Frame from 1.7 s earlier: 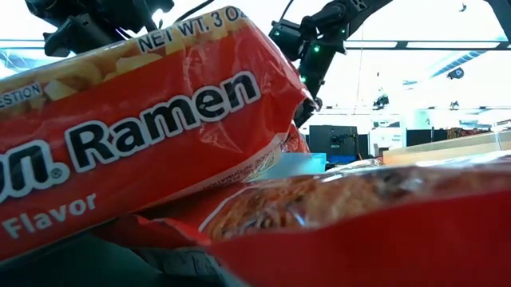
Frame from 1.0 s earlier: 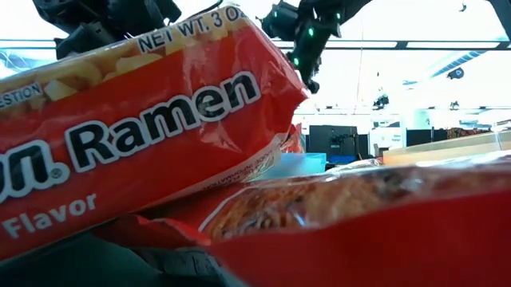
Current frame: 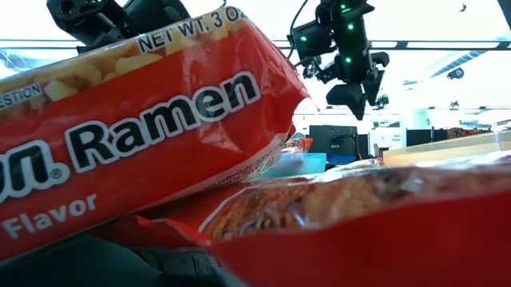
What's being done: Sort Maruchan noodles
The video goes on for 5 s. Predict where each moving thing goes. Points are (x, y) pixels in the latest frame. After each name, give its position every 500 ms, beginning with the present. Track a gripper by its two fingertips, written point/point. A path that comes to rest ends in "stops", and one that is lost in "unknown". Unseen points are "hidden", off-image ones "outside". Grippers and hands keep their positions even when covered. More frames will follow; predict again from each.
red Maruchan beef ramen packet: (124, 137) (124, 137) (124, 137) (124, 137) (124, 137) (124, 137) (124, 137) (124, 137) (126, 143) (128, 147) (128, 147)
robot's left gripper: (216, 137)/(222, 137) (214, 138)/(214, 134) (185, 125)/(182, 109) (112, 121)/(99, 92) outside outside outside outside (10, 126)/outside (38, 130)/outside (80, 130)/(46, 86)
robot's right gripper: (362, 119)/(372, 106) (363, 142)/(375, 137) (284, 113)/(302, 134) (278, 135)/(307, 167) (269, 121)/(300, 157) (262, 55)/(303, 129) (221, 31)/(272, 141) (227, 42)/(276, 150) (212, 61)/(254, 150) (221, 49)/(263, 148) (213, 60)/(254, 147)

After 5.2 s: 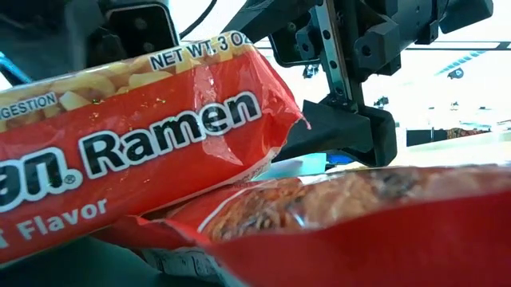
red Maruchan beef ramen packet: (128, 147) (157, 164) (186, 169) (228, 179) (252, 183) (263, 183) (263, 183) (263, 183) (264, 181) (268, 176) (271, 171)
red Maruchan beef ramen packet: (351, 227) (381, 229) (395, 226) (399, 222) stops
robot's left gripper: (92, 141)/(63, 97) (127, 170)/(105, 124) (186, 186)/(179, 161) (242, 187)/(245, 175) (270, 174)/(275, 169) (258, 158)/(260, 153) (254, 153)/(260, 153) (253, 149)/(262, 147) (240, 166)/(249, 163) (213, 187)/(222, 186) (208, 193)/(215, 192)
robot's right gripper: (213, 60)/(254, 147) (218, 64)/(259, 150) (260, 89)/(292, 162) (291, 119)/(317, 162) (301, 127)/(322, 155) (313, 148)/(329, 158) (308, 146)/(326, 155) (296, 144)/(315, 148) (293, 145)/(313, 149) (288, 146)/(310, 148) (286, 116)/(308, 124)

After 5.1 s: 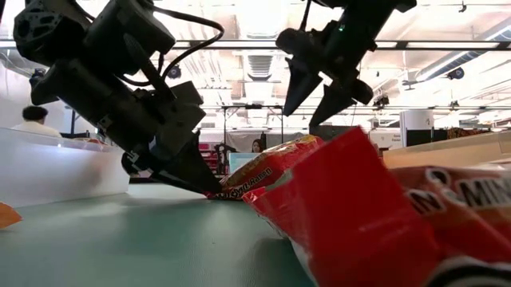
red Maruchan beef ramen packet: (271, 171) (273, 169) (273, 169) (273, 169) (273, 169) (279, 167) (287, 165) (343, 159) (340, 151) (336, 147) (335, 144)
robot's left gripper: (207, 194)/(215, 193) (207, 194)/(214, 193) (207, 194)/(214, 193) (207, 195)/(214, 193) (207, 194)/(214, 193) (212, 191)/(220, 189) (229, 179)/(234, 179) (231, 131)/(235, 124) (240, 114)/(248, 109) (238, 111)/(244, 101) (251, 96)/(251, 81)
robot's right gripper: (288, 115)/(310, 126) (298, 134)/(324, 149) (285, 138)/(310, 159) (274, 134)/(297, 163) (259, 150)/(279, 180) (265, 157)/(276, 174) (284, 159)/(289, 170) (348, 145)/(347, 158) (348, 140)/(347, 153) (347, 137)/(344, 150) (344, 135)/(341, 148)

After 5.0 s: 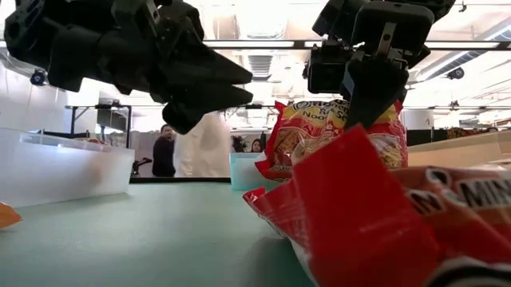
red Maruchan beef ramen packet: (335, 144) (323, 132) (316, 127) (303, 119) (293, 112) (288, 109) (282, 108) (220, 94) (111, 81) (32, 112) (20, 143)
robot's left gripper: (251, 96)/(251, 81) (261, 106)/(261, 93) (264, 107)/(265, 95) (268, 108)/(270, 93) (284, 105)/(287, 91) (284, 104)/(286, 94) (283, 102)/(284, 92) (229, 70)/(229, 60) (114, 70)/(111, 60) (19, 106)/(15, 100) (42, 117)/(36, 113)
robot's right gripper: (344, 135)/(341, 148) (336, 127)/(331, 140) (327, 119)/(320, 131) (322, 123)/(314, 133) (307, 116)/(299, 125) (300, 110)/(294, 121) (332, 48)/(318, 81) (348, 20)/(335, 56) (345, 71)/(334, 102) (347, 54)/(337, 93) (373, 1)/(357, 64)

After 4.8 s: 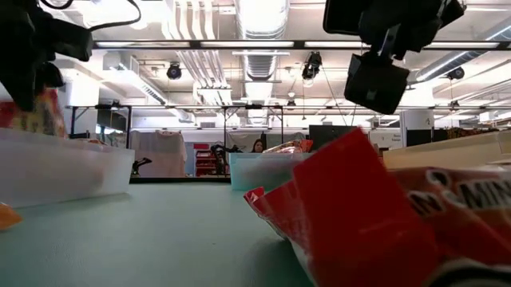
red Maruchan beef ramen packet: (20, 132) (20, 159) stops
red Maruchan beef ramen packet: (399, 220) (399, 220) (399, 220) (399, 220) (383, 216) (343, 206) (303, 196) (274, 189) (261, 187) (255, 187) (254, 187)
robot's left gripper: (33, 114)/(27, 109) (77, 111)/(75, 102) (135, 112)/(133, 100) (139, 126)/(133, 115) (144, 118)/(138, 105) (144, 118)/(138, 104) (143, 118)/(137, 104) (150, 126)/(146, 117) (164, 144)/(167, 135) (175, 138)/(177, 131) (181, 143)/(185, 134)
robot's right gripper: (366, 27)/(352, 79) outside outside outside outside outside/(502, 147) (343, 127)/(326, 180) (284, 135)/(281, 162) (305, 153)/(299, 171) (287, 155)/(292, 159) (291, 153)/(300, 153)

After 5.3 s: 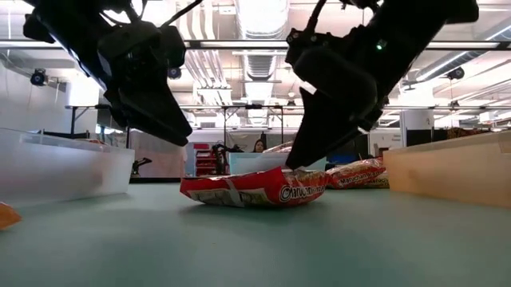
red Maruchan beef ramen packet: (254, 187) (259, 187) (264, 182) (270, 177) (275, 171) (268, 178) (263, 183) (266, 177) (268, 172) stops
robot's left gripper: (185, 142)/(189, 133) (200, 134)/(205, 123) (210, 151)/(220, 140) (221, 148)/(231, 131) (207, 145)/(215, 131) (216, 150)/(224, 137) (219, 166)/(227, 153) (235, 167)/(244, 148) (241, 182)/(251, 158) (245, 182)/(256, 157) (248, 177)/(259, 154)
robot's right gripper: (290, 163)/(302, 162) (299, 177)/(310, 176) (316, 191)/(324, 187) (323, 197)/(330, 192) (319, 194)/(325, 186) (295, 152)/(308, 156) (285, 173)/(300, 176) (302, 188)/(315, 187) (302, 188)/(311, 182) (293, 179)/(299, 168) (289, 174)/(294, 161)

